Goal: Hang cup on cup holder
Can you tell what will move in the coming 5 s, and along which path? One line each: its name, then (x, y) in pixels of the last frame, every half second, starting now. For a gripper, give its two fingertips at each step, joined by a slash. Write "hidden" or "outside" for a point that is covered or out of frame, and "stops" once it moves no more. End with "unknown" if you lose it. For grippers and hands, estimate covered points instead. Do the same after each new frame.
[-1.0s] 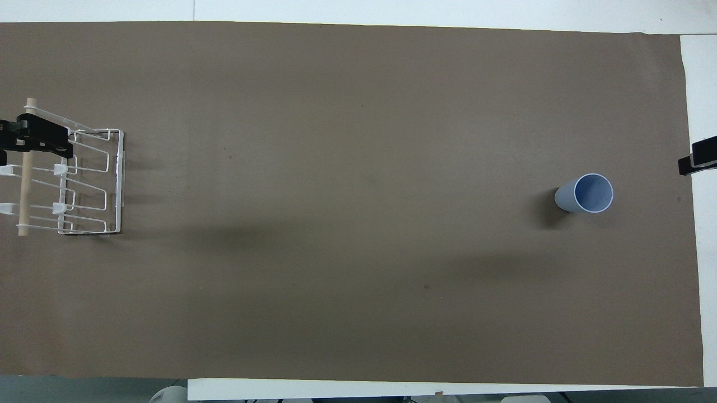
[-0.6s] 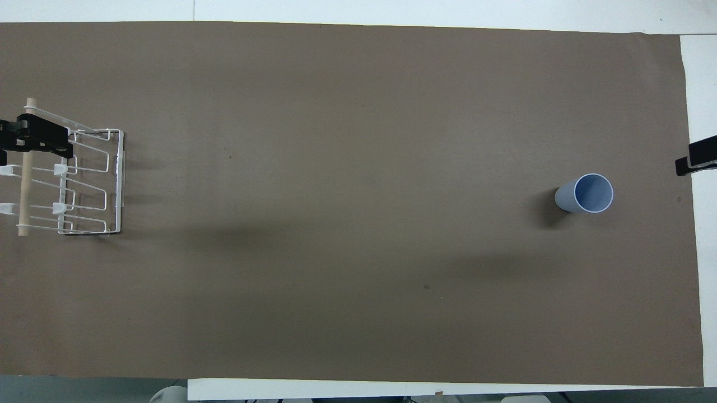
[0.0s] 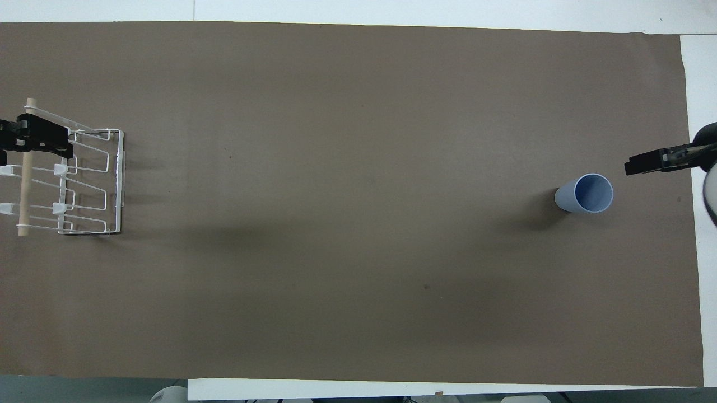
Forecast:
blue plastic cup: (585, 194) (585, 194) (585, 194) (574, 194) (533, 185) (392, 179) (309, 181) (275, 190) (272, 193) (268, 186) (173, 174)
robot's left gripper: (65, 151)/(3, 158) (65, 151)/(3, 158) (65, 151)/(3, 158) (66, 154)/(4, 162) (68, 157)/(7, 169) (123, 132)/(89, 182) (202, 128)/(191, 191) (261, 149)/(255, 210) (282, 169)/(276, 223) (284, 168)/(278, 216) (185, 151)/(181, 195)
robot's right gripper: (673, 163)/(624, 170) (635, 185)/(598, 192) (616, 195)/(591, 200) (601, 198)/(599, 199) (551, 183)/(550, 183) (408, 185)/(406, 184) (326, 195)/(323, 194) (292, 205)/(289, 203) (292, 207)/(289, 205) (320, 191)/(290, 171) (468, 136)/(433, 115)

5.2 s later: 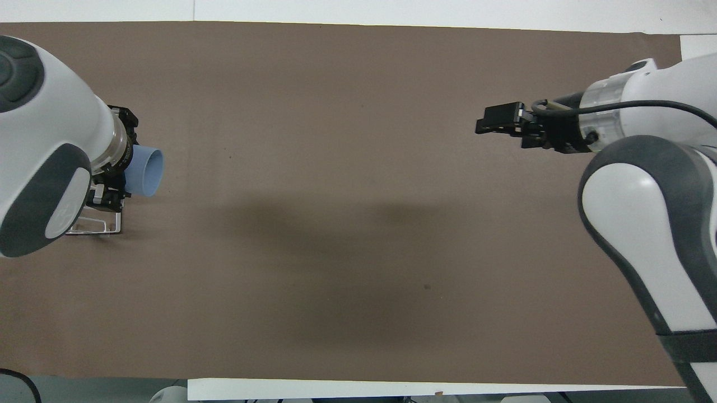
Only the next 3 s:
blue plastic cup: (137, 170) hidden (33, 122) (27, 118) (35, 120) (62, 129) (71, 134)
robot's left gripper: (140, 148)/(133, 192) (74, 142)/(57, 179) (44, 117)/(27, 152) (21, 107)/(12, 146) (28, 108)/(21, 146) (30, 93)/(26, 140) outside
robot's right gripper: (517, 142)/(476, 128) (706, 175)/(640, 168) (710, 180)/(643, 175) (709, 181)/(641, 176) (708, 180)/(641, 177) (712, 180)/(645, 178) (714, 181)/(647, 179)

